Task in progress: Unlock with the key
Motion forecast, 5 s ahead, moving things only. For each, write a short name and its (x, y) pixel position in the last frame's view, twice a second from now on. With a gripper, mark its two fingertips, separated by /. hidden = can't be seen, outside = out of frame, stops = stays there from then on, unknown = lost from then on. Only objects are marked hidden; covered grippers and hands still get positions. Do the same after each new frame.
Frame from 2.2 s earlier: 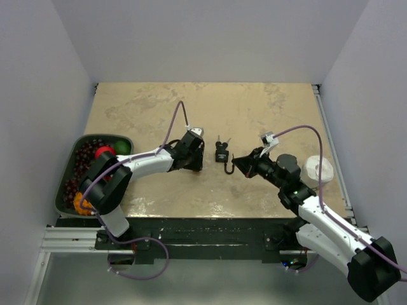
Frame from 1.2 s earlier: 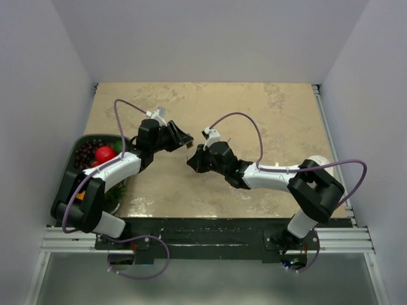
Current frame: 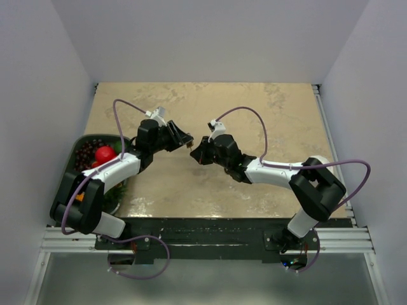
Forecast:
robot's right gripper: (192, 153)/(192, 153) (192, 152)/(192, 152) (193, 149)/(193, 149) (193, 148)/(193, 148) (192, 146)/(192, 146) (194, 144)/(194, 144) (196, 145)/(196, 145) (197, 146)/(197, 146) (192, 152)/(196, 150) (189, 158)/(197, 155) (189, 153)/(195, 151)

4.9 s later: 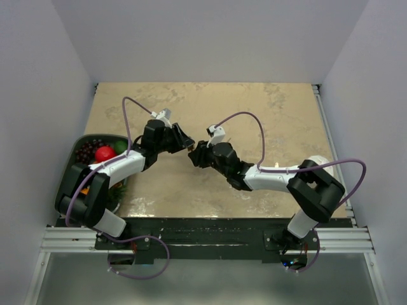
small brass padlock: (191, 146) (191, 146) (191, 145) (191, 144) (191, 143) (194, 140) (196, 137) (198, 134) (200, 132) (203, 128) (206, 127)
small silver key: (191, 152) (191, 152) (191, 151) (191, 151) (192, 149) (195, 147) (196, 145) (197, 142) (198, 140) (201, 137) (203, 137)
robot's left gripper: (187, 144)/(193, 141) (187, 144)/(193, 141) (188, 143)/(194, 141) (188, 143)/(194, 141) (189, 141)/(194, 139) (192, 138)/(198, 137) (195, 135)/(200, 134) (197, 133)/(201, 133) (199, 130)/(203, 130) (204, 126)/(207, 128) (207, 126)/(210, 128)
robot's right gripper: (189, 154)/(195, 152) (192, 150)/(195, 149) (192, 150)/(195, 149) (192, 151)/(194, 151) (194, 148)/(194, 148) (196, 146)/(196, 146) (197, 144)/(197, 144) (198, 142)/(198, 142) (199, 139)/(199, 139) (201, 136)/(201, 136) (204, 136)/(204, 136)

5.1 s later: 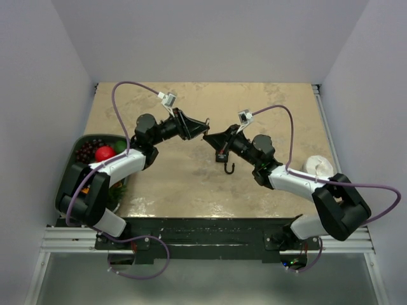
small brass padlock: (207, 127) (208, 126) (209, 125) (207, 136) (204, 146) (203, 161) (202, 161) (200, 160) (200, 158) (199, 155) (196, 153)
small silver key: (203, 137) (204, 137) (205, 137) (204, 147) (200, 156) (196, 170) (195, 170) (194, 169) (196, 168) (196, 165) (191, 162)
robot's left gripper: (207, 126)/(210, 128) (209, 125)/(211, 127) (210, 125)/(212, 128) (205, 135)/(209, 136) (204, 144)/(207, 146) (205, 159)/(204, 164) (204, 158)/(202, 163) (202, 157)/(201, 162) (201, 157)/(199, 161) (198, 151)/(200, 155) (192, 148)/(197, 152)
robot's right gripper: (204, 136)/(204, 136) (204, 135)/(204, 135) (205, 136)/(205, 136) (207, 142)/(211, 138) (213, 141)/(221, 135) (206, 147)/(210, 137) (203, 159)/(205, 148) (204, 158)/(205, 152) (205, 155)/(205, 154) (206, 151)/(206, 151) (203, 148)/(203, 148)

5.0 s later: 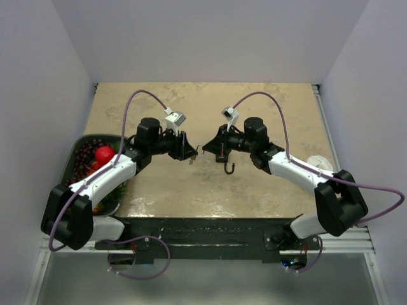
small brass padlock: (195, 153) (193, 154) (190, 162) (191, 172) (199, 169) (200, 166) stops
small silver key: (191, 162) (188, 163) (185, 170) (186, 180) (194, 175) stops
robot's left gripper: (191, 148)/(197, 152) (188, 150)/(194, 153) (183, 162)/(190, 165) (187, 170)/(194, 173) (196, 164)/(203, 167) (196, 162)/(204, 165) (193, 149)/(211, 157) (181, 136)/(201, 140) (141, 124)/(162, 121) (129, 120)/(153, 121) (132, 123)/(155, 125)
robot's right gripper: (203, 148)/(203, 148) (200, 150)/(201, 149) (204, 150)/(214, 148) (217, 147)/(230, 145) (229, 145)/(243, 144) (232, 146)/(247, 146) (231, 148)/(246, 147) (227, 146)/(242, 146) (249, 131)/(265, 135) (268, 120)/(286, 123) (268, 124)/(286, 126)

